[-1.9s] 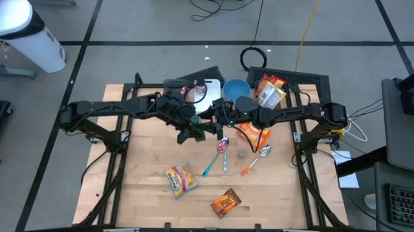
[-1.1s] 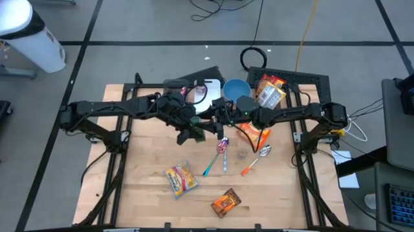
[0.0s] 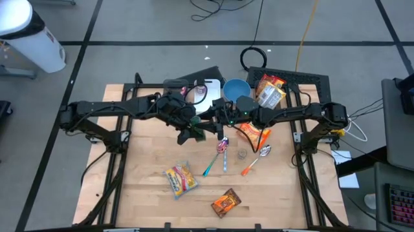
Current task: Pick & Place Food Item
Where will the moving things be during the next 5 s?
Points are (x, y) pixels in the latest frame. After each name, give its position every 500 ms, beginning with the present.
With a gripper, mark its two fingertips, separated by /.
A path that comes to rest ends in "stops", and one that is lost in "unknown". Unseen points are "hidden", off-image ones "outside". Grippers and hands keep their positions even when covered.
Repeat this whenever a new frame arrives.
green-lidded spice jar: (198, 128) (198, 128) (191, 122) (191, 119) (193, 119) (195, 119) (196, 118) (195, 118) (194, 118) (189, 114) (191, 111)
robot's left gripper: (202, 129)/(202, 136) (201, 126)/(202, 136) (190, 117)/(191, 125) (190, 112)/(191, 121) (190, 107)/(192, 116) (190, 104)/(192, 114) (207, 121)/(207, 127) (203, 115)/(202, 121) (203, 115)/(203, 121) (197, 112)/(197, 118) (199, 108)/(200, 114)
robot's right gripper: (195, 124)/(195, 118) (195, 123)/(195, 117) (196, 116)/(196, 110) (197, 111)/(197, 106) (197, 110)/(197, 105) (197, 111)/(197, 105) (197, 113)/(197, 108) (197, 111)/(197, 106) (198, 114)/(197, 110) (199, 118)/(197, 112) (196, 121)/(196, 114)

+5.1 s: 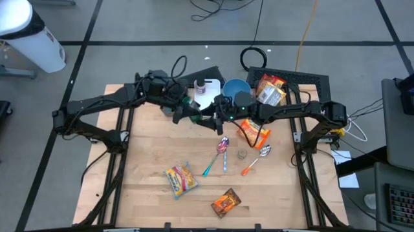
green-lidded spice jar: (192, 110) (193, 110) (194, 109) (196, 106) (199, 97) (201, 94) (202, 93) (201, 92) (197, 95) (196, 102) (198, 107)
robot's left gripper: (200, 107)/(200, 113) (204, 108)/(204, 114) (206, 108)/(206, 115) (204, 105)/(204, 112) (205, 97)/(204, 104) (207, 92)/(206, 99) (211, 92)/(210, 99) (211, 93)/(211, 99) (203, 91)/(203, 97) (201, 100)/(201, 106) (204, 109)/(203, 114)
robot's right gripper: (196, 121)/(197, 113) (196, 119)/(196, 112) (196, 119)/(196, 113) (196, 113)/(196, 107) (197, 105)/(197, 99) (198, 103)/(197, 97) (199, 103)/(198, 96) (198, 103)/(198, 96) (199, 105)/(197, 97) (205, 105)/(204, 97) (209, 101)/(208, 93)

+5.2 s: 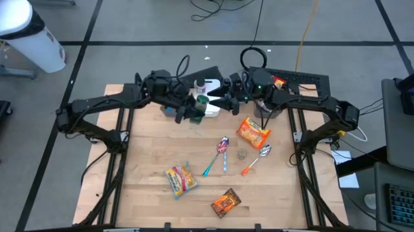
green-lidded spice jar: (199, 110) (201, 108) (204, 109) (204, 109) (204, 108) (204, 108) (204, 109) (204, 109) (205, 106) (206, 101) (210, 97)
robot's left gripper: (206, 109)/(205, 114) (207, 107)/(207, 113) (211, 108)/(210, 113) (211, 108)/(210, 113) (211, 108)/(210, 113) (210, 108)/(210, 114) (210, 109)/(210, 114) (210, 109)/(210, 114) (211, 104)/(211, 112) (208, 100)/(207, 107) (194, 88)/(194, 94)
robot's right gripper: (209, 101)/(208, 94) (209, 104)/(206, 96) (207, 105)/(206, 97) (207, 101)/(206, 94) (204, 102)/(203, 95) (205, 99)/(203, 93) (205, 100)/(203, 95) (205, 101)/(203, 95) (205, 99)/(204, 94) (208, 90)/(207, 85) (210, 89)/(210, 84)

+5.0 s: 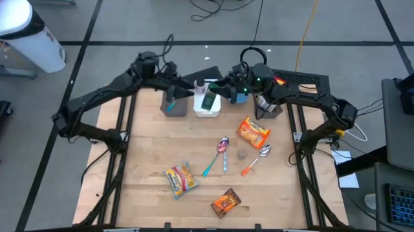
green-lidded spice jar: (210, 97) (210, 90) (209, 87) (206, 90) (204, 94) stops
robot's left gripper: (194, 88)/(194, 94) (170, 77)/(174, 84) (169, 81)/(173, 88) (170, 85)/(175, 91) stops
robot's right gripper: (210, 89)/(210, 84) (211, 86)/(213, 80) (204, 81)/(207, 75) (203, 86)/(206, 79) (197, 94)/(200, 88) stops

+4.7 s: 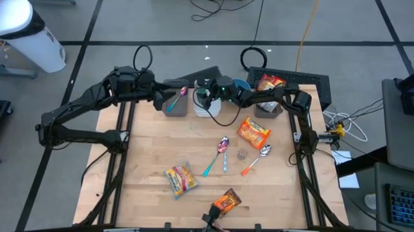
robot's left gripper: (171, 87)/(176, 93) (172, 88)/(177, 94) (172, 88)/(177, 94) (172, 87)/(177, 94) (173, 82)/(178, 89) (185, 113)/(187, 121) (202, 147)/(201, 155) (218, 145)/(220, 149) (219, 144)/(224, 147) (217, 138)/(222, 142) (217, 142)/(221, 146)
robot's right gripper: (197, 93)/(200, 87) (196, 94)/(200, 87) (197, 92)/(202, 84) (200, 84)/(205, 77) (205, 71)/(210, 66) (213, 91)/(216, 84) (218, 119)/(222, 111) (248, 136)/(249, 128) (252, 147)/(252, 140) (252, 146)/(252, 139) (252, 142)/(252, 135)

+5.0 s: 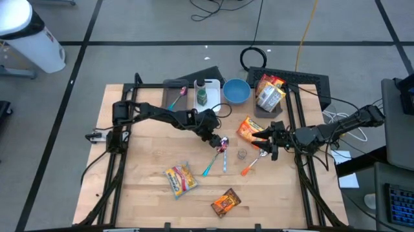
iridescent spoon with teal handle: (215, 159) (215, 159) (216, 160) (218, 161) (217, 151) (212, 125) (180, 119) (182, 124) (171, 124) (164, 119) (162, 115)
robot's left gripper: (217, 142)/(221, 146) (220, 144)/(225, 148) (221, 145)/(223, 147) (223, 146)/(223, 147) (226, 143)/(226, 143) (212, 106)/(212, 106) (178, 99)/(178, 99) (176, 107)/(176, 107) (163, 107)/(163, 107) (155, 104)/(155, 104) (158, 99)/(158, 99)
robot's right gripper: (252, 142)/(252, 135) (252, 142)/(252, 135) (252, 142)/(252, 135) (252, 142)/(252, 135) (252, 142)/(252, 136) (252, 143)/(252, 136) (252, 143)/(252, 136) (250, 139)/(252, 134) (249, 133)/(252, 129) (248, 126)/(252, 122) (246, 121)/(250, 119)

